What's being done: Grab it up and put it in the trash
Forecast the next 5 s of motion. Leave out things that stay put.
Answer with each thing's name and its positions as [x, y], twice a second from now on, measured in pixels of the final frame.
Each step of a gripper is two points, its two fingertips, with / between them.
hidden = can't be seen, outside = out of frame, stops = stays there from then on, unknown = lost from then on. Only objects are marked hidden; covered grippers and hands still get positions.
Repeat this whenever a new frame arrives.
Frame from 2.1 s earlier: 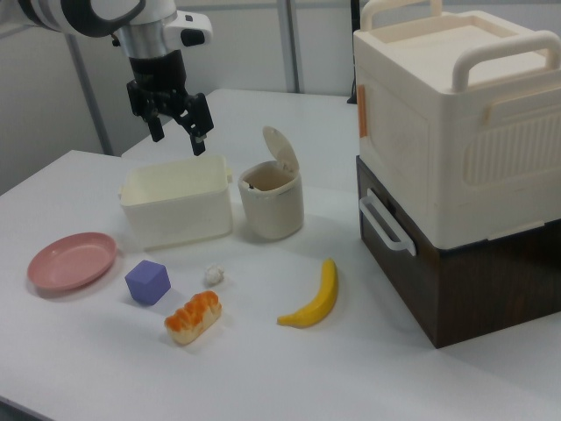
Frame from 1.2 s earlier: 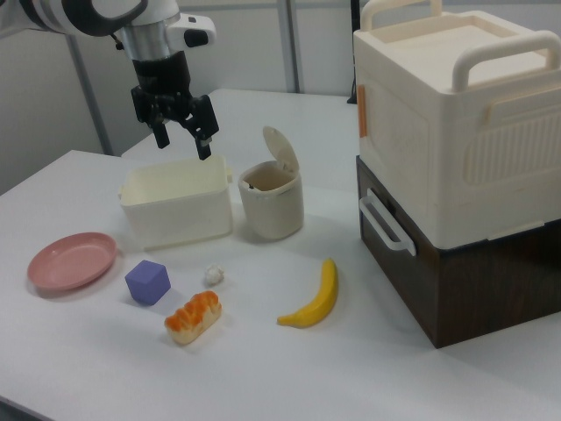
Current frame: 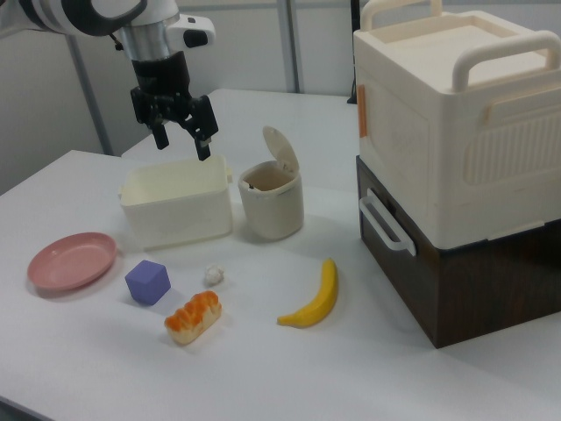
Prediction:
gripper: [204, 157]/[166, 147] [203, 155]/[165, 145] [200, 153]/[162, 143] [200, 152]/[162, 143] [200, 151]/[161, 142] [199, 157]/[162, 147] [229, 204]/[193, 196] [229, 232]/[193, 229] [228, 256]/[192, 256] [230, 276]/[196, 278] [235, 274]/[202, 275]

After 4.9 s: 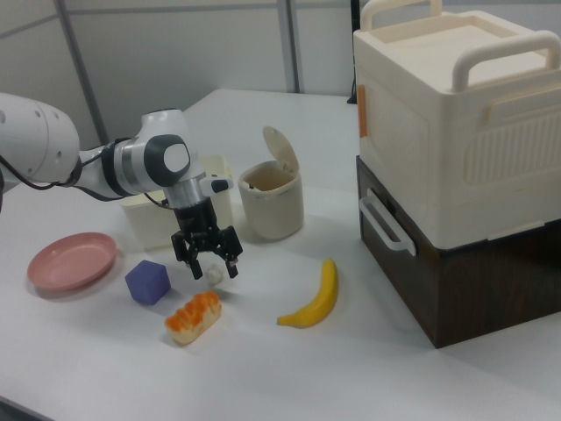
white crumpled paper ball: [214, 275] [218, 275] [223, 269] [228, 262] [243, 230] [260, 195] [273, 170] hidden hidden hidden hidden
gripper: [234, 276]/[201, 277] [238, 272]/[208, 273] [226, 280]/[218, 281] [227, 273]/[221, 274] [249, 228]/[244, 228] [267, 195]/[262, 194] [270, 175]/[266, 174] [265, 171]/[261, 170] [270, 174]/[260, 170] [281, 169]/[254, 159] [273, 151]/[247, 141]

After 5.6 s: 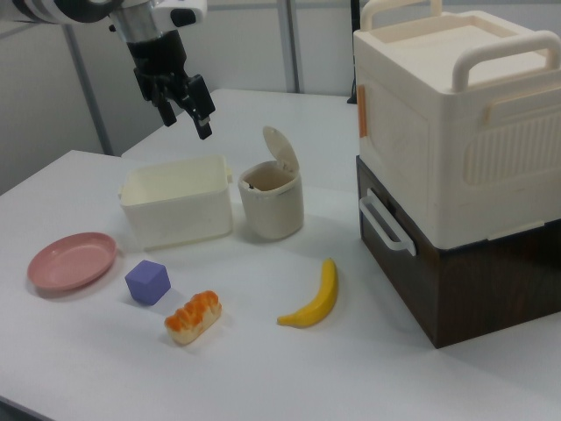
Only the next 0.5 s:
gripper: [206, 135]/[174, 124] [211, 146]/[176, 135]

